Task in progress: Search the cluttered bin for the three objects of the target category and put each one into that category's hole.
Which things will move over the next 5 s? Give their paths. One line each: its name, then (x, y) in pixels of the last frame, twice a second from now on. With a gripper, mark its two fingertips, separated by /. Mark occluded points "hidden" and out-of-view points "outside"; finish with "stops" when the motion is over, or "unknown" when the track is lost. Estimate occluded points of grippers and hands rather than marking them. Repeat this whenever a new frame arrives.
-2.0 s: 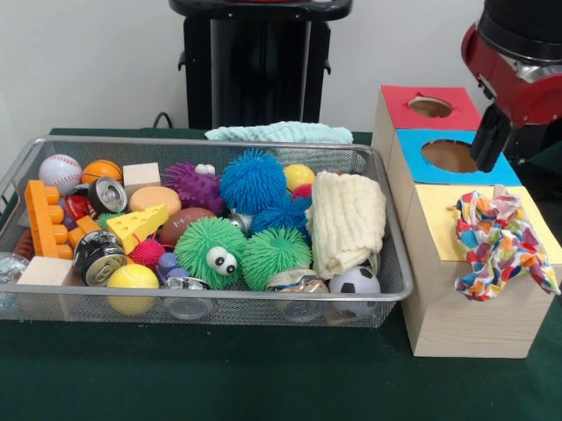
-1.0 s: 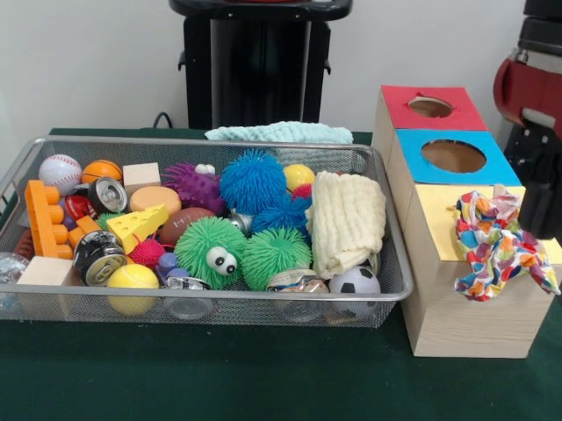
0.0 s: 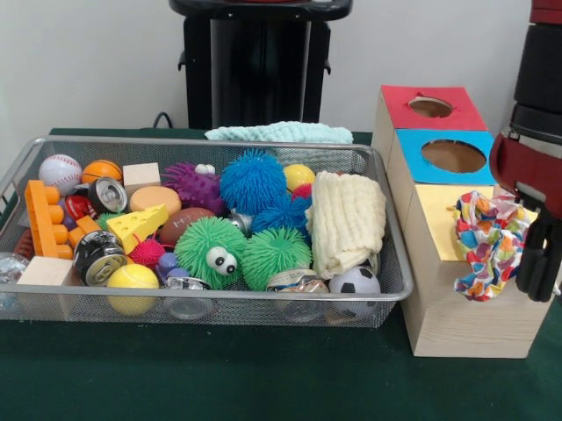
colorful polka-dot cloth: (499, 243) (499, 243) (499, 243) (497, 242) (494, 241) (491, 237) (483, 228) (484, 230) (487, 221) (482, 206) (477, 213)
gripper: (523, 285)/(523, 285) (503, 275)/(503, 275) (459, 252)/(459, 252) (484, 259)/(484, 259) (505, 262)/(505, 262) (495, 242)/(495, 242) (478, 233)/(478, 233) (478, 238)/(478, 238) (479, 237)/(479, 237) (490, 153)/(490, 153) (501, 121)/(501, 121)

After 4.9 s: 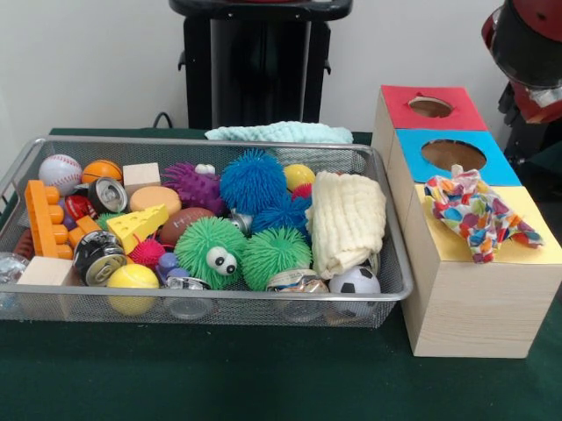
colorful polka-dot cloth: (477, 213) (477, 213) (476, 217) (476, 217) (476, 217) (476, 217) (476, 217) (476, 217) (476, 217) (480, 221) (487, 223)
gripper: (501, 110)/(501, 110) (501, 221)/(501, 221) (447, 156)/(447, 156) (460, 75)/(460, 75) (464, 73)/(464, 73) (467, 124)/(467, 124) (483, 155)/(483, 155) (480, 166)/(480, 166) (471, 185)/(471, 185) (470, 221)/(470, 221) (474, 229)/(474, 229)

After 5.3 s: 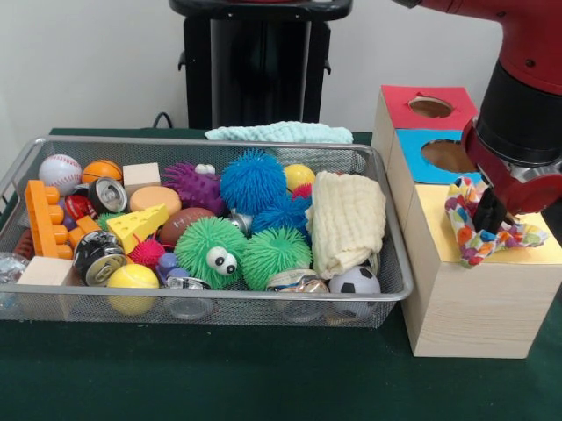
colorful polka-dot cloth: (487, 223) (488, 224) (490, 225) (490, 225) (486, 219) (480, 208) (480, 206) (486, 221) (489, 233) stops
gripper: (474, 229)/(474, 229) (473, 231)/(473, 231) (475, 233)/(475, 233) (475, 233)/(475, 233) (475, 231)/(475, 231) (464, 209)/(464, 209) (463, 202)/(463, 202) (468, 236)/(468, 236) (472, 257)/(472, 257) stops

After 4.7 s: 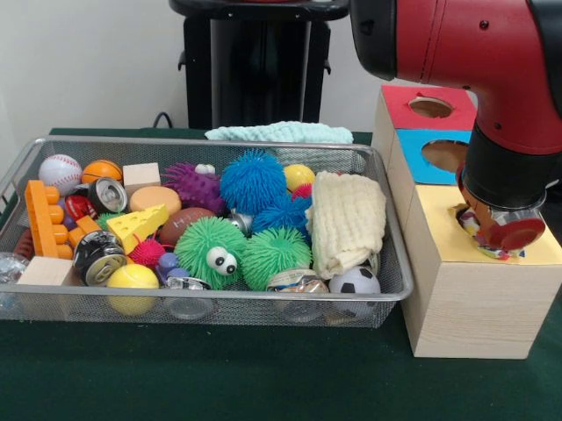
colorful polka-dot cloth: (490, 234) (490, 232) (489, 232) (490, 218) (476, 228) (460, 260) (442, 296) (441, 301) (420, 375) (415, 394) (415, 394)
gripper: (472, 257)/(472, 257) (471, 258)/(471, 258) (471, 259)/(471, 259) (463, 235)/(463, 235) (462, 235)/(462, 235) (469, 258)/(469, 258) (427, 310)/(427, 310) (446, 251)/(446, 251) (451, 73)/(446, 60) (435, 30)/outside (379, 39)/(359, 5)

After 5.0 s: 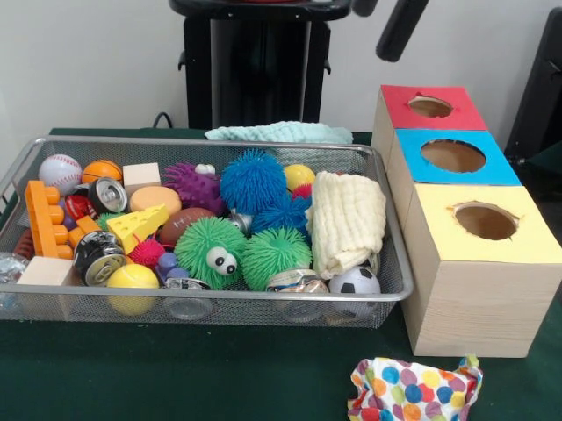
gripper: (379, 39)/(359, 5) (353, 10)/outside outside outside outside outside (332, 7)/outside (332, 23)/(200, 11) (276, 103)/(162, 80) (205, 183)/(118, 147) (305, 84)/(225, 44)

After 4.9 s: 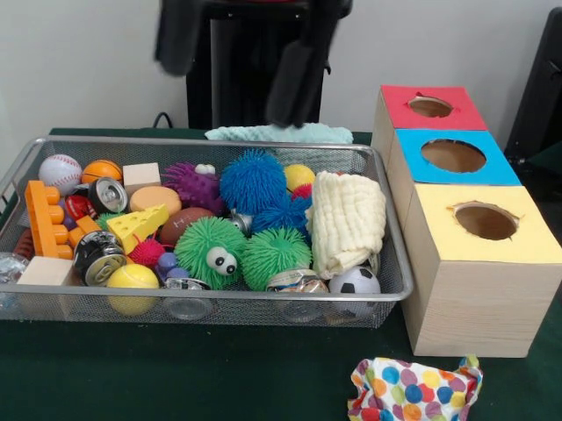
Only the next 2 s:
gripper: (257, 111)/(174, 71) (481, 34)/(408, 0) outside outside outside

